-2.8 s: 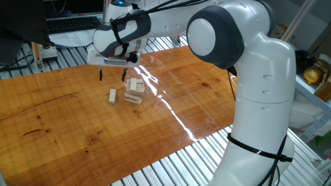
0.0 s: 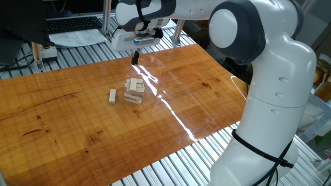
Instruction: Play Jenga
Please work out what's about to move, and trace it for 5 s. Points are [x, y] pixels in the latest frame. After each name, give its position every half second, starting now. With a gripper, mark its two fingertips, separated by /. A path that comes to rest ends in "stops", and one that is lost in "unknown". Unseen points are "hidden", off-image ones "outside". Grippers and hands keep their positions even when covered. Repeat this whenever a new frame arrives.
gripper: [133, 65]/[129, 66] [138, 66]/[138, 66] [145, 69]/[145, 69] [145, 69]/[145, 69] [147, 68]/[147, 68] [146, 69]/[146, 69] [146, 69]/[146, 69] [146, 69]/[146, 69] [146, 69]/[146, 69] [147, 67]/[147, 67] [152, 60]/[152, 60]

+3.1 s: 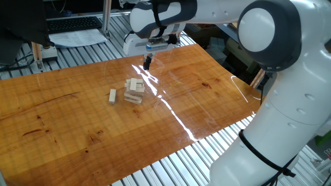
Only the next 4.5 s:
gripper: [146, 69]/[146, 69] [146, 69]/[146, 69] [146, 69]/[146, 69] [147, 67]/[147, 67] [152, 60]/[152, 60] stops

